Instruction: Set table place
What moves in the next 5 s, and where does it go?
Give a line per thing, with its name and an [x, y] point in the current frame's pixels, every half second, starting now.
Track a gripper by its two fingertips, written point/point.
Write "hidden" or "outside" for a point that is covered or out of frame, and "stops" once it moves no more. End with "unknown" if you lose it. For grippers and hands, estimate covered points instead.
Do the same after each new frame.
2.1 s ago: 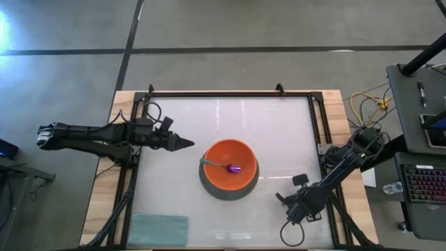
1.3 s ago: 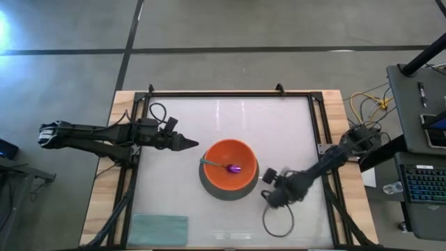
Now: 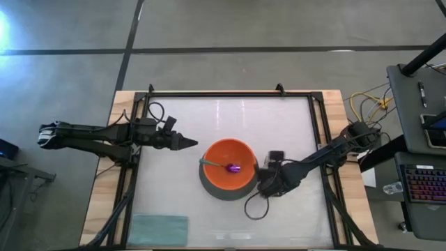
silver fork: [266, 177] [265, 176] [265, 176] [265, 175] [263, 172] [260, 169] stops
robot's right gripper: [268, 173]/[268, 168] [275, 185]/[276, 185] [272, 175]/[272, 175] [270, 171]/[270, 171] [268, 173]/[268, 173] [265, 166]/[265, 166] [266, 174]/[266, 174] [264, 183]/[264, 183] [260, 188]/[260, 188] [264, 186]/[264, 186] [266, 187]/[266, 187]

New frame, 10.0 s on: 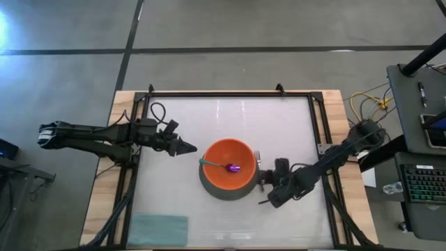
robot's left gripper: [196, 148]/[197, 149] [197, 147]/[197, 148] [174, 145]/[169, 149] [158, 132]/[155, 138] [160, 137]/[158, 142] [166, 140]/[164, 145] [175, 141]/[175, 144] [178, 145]/[178, 148] stops
robot's right gripper: [262, 174]/[262, 174] [265, 152]/[265, 152] [249, 164]/[249, 164] [281, 139]/[281, 139] [289, 142]/[289, 142] [293, 146]/[293, 146] [288, 155]/[288, 155] [281, 163]/[281, 163] stops

